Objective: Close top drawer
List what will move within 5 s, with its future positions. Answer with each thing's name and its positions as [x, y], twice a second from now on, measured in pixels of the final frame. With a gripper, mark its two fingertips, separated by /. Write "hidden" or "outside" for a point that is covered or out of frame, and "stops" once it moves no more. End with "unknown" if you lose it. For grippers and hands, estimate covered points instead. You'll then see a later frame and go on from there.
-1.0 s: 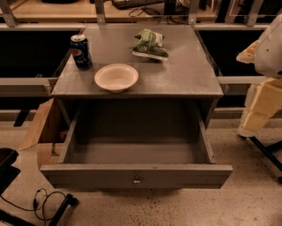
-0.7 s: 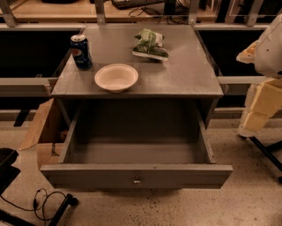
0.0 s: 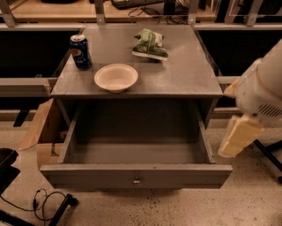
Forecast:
grey top drawer: [137, 143] [137, 143] [137, 143] [137, 143] [137, 141] [137, 138] [137, 134] [137, 130] [137, 125] [138, 125] [138, 123]
robot gripper with yellow fingers: [225, 93]/[224, 154] [205, 143]/[202, 169] [193, 180]/[190, 192] [189, 188]/[186, 196] [186, 187]/[183, 193] [183, 179]/[181, 184] [181, 169]/[179, 174] [178, 163]/[176, 168] [173, 155]/[171, 160] [174, 154]/[171, 159] [174, 151]/[171, 156]

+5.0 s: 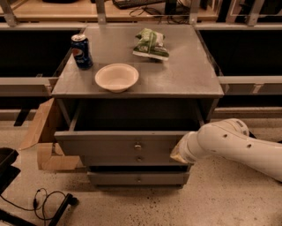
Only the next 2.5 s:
grey top drawer: [138, 123] [138, 120] [138, 117] [138, 115] stops
robot gripper with yellow fingers: [174, 151]/[171, 156] [175, 146]/[172, 151] [177, 141]/[174, 146] [178, 140]/[175, 145] [179, 147]/[176, 153] [179, 154]/[178, 160]

